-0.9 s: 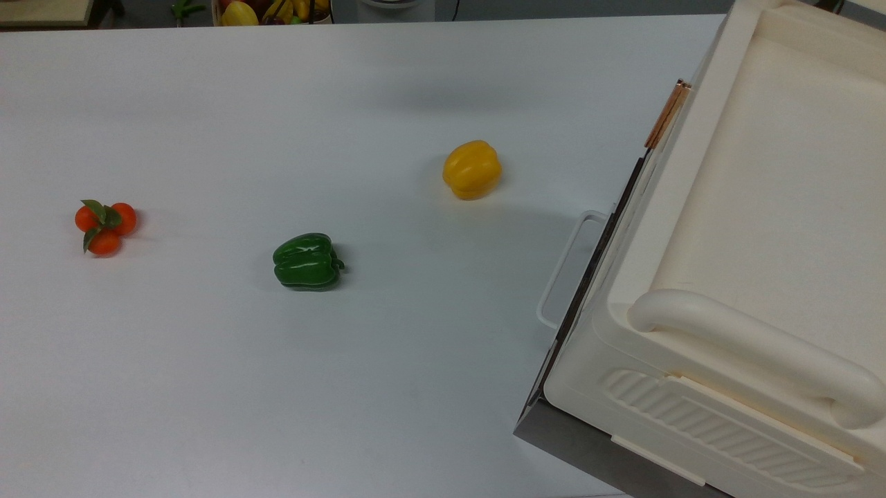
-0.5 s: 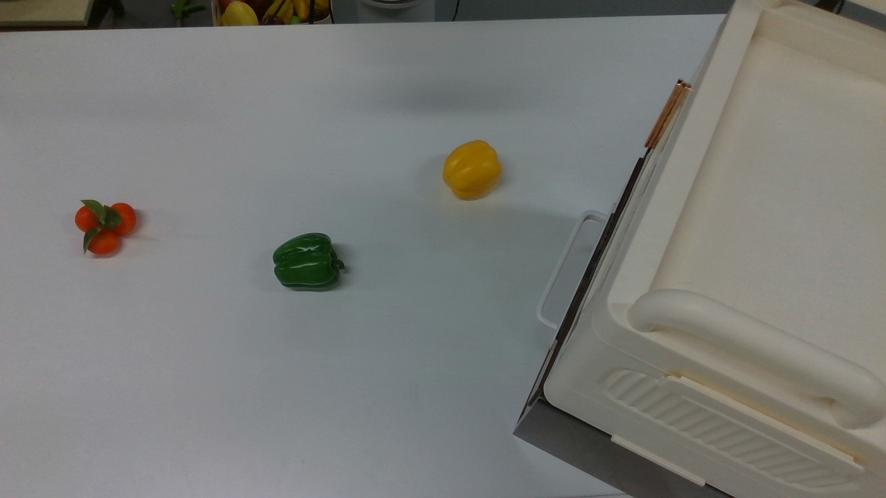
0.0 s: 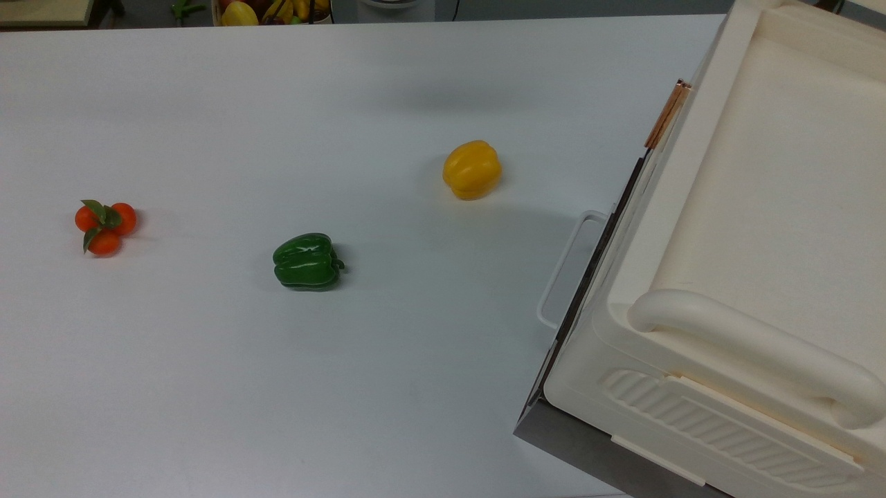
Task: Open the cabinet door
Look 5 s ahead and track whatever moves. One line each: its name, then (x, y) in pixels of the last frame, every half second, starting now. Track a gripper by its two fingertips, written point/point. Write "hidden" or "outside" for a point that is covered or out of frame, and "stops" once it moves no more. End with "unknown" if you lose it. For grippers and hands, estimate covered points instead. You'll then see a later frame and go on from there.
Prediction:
cream cabinet door with copper handle: (645, 198) (645, 198) (645, 198) (645, 198) (645, 198) (645, 198) (645, 198) (647, 198) (646, 197) (620, 193) (592, 193)
gripper: outside (368, 4)/outside (462, 39)/(508, 7) (559, 64)/(584, 42) (621, 78)/(641, 59) (656, 86)/(670, 71) (665, 98)/(680, 83) (676, 99)/(684, 90) (676, 97)/(682, 90) (631, 83)/(638, 76) (587, 78)/(596, 71)

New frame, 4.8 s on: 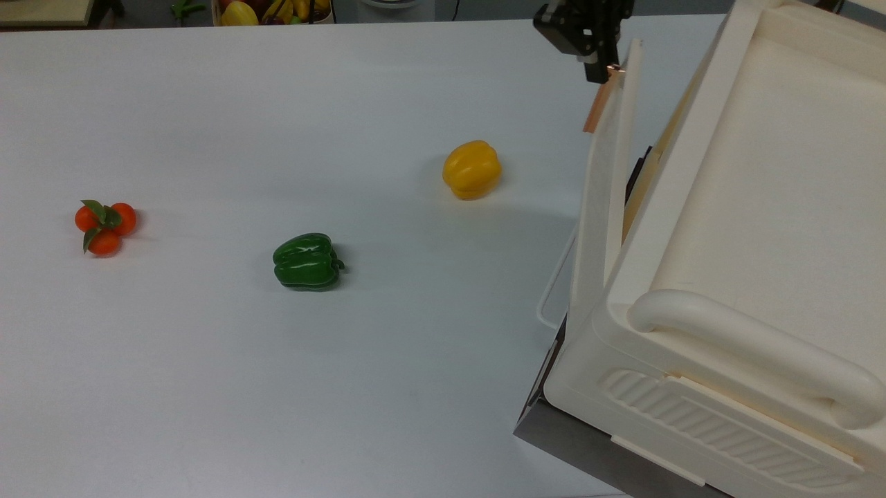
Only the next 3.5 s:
cream cabinet door with copper handle: (602, 191) (571, 197) (535, 208) (500, 223) (480, 236) (474, 242) stops
gripper: (603, 79)/(611, 72) (542, 79)/(549, 73) (458, 95)/(460, 94) (397, 128)/(398, 128) (342, 162)/(349, 161) (237, 140)/(308, 128) (259, 22)/(342, 6) outside

